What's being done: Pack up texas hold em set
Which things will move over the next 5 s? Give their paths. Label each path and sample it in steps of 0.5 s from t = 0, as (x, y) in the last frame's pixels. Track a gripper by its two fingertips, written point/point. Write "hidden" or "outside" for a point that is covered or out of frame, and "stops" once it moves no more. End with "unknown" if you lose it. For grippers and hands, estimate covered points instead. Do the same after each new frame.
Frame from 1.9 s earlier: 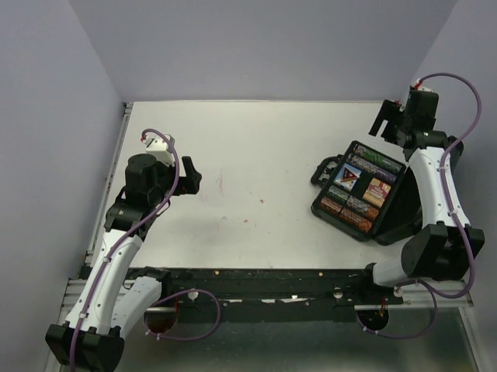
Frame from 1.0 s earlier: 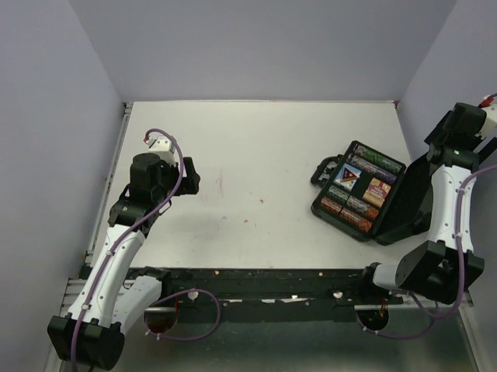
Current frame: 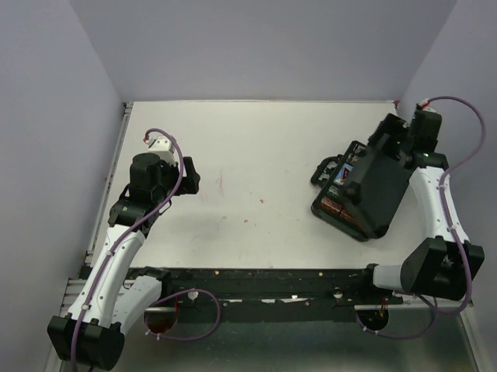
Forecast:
black poker set case: (363, 188) (359, 188) (357, 188) (357, 188) (337, 178) (324, 179) stops
robot's left gripper: (173, 175)/(199, 176) (174, 175)/(199, 176) (178, 175)/(203, 177) (179, 175)/(204, 177) (180, 175)/(205, 178) (218, 179)/(237, 178) (255, 168)/(266, 167) (271, 171)/(279, 170) (275, 177)/(281, 176) (278, 174)/(285, 172) (274, 182)/(285, 177)
robot's right gripper: (369, 139)/(392, 150) (331, 147)/(356, 152) (391, 161)/(414, 175) (382, 162)/(400, 175) (355, 152)/(373, 158) (334, 152)/(353, 155) (344, 151)/(367, 157) (339, 162)/(361, 168) (338, 162)/(360, 168) (338, 161)/(359, 167) (332, 162)/(353, 167)

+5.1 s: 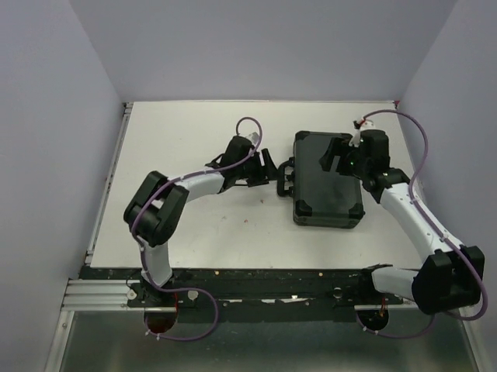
robot's left gripper: (268, 180)/(282, 176) (216, 172)/(234, 168) (199, 177)/(219, 177) stops
robot's right gripper: (321, 160)/(343, 163) (268, 168)/(288, 163) (270, 179)/(283, 173) (278, 177)/(287, 173) (284, 174)/(285, 174) (288, 172)/(289, 172) (292, 169)/(294, 167) (284, 168)/(293, 163) (282, 166)/(284, 165) (287, 172)/(287, 172) (288, 174)/(288, 174)

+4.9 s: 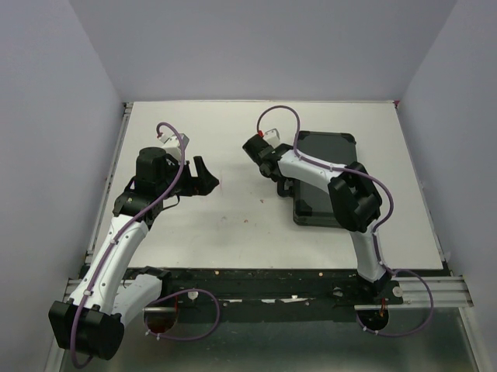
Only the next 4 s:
robot's left gripper: (197, 179)/(218, 180) (197, 179)/(218, 180) (197, 179)/(218, 180) (197, 179)/(218, 180) (197, 179)/(217, 180) (197, 179)/(217, 180) (197, 179)/(217, 180) (197, 179)/(217, 180) (185, 175)/(207, 176)
robot's right gripper: (287, 173)/(287, 173) (288, 177)/(288, 177) (288, 180)/(288, 180) (289, 180)/(289, 180) (291, 176)/(291, 176) (298, 175)/(298, 175) (296, 174)/(296, 174) (295, 150)/(299, 150) (339, 146)/(352, 150)

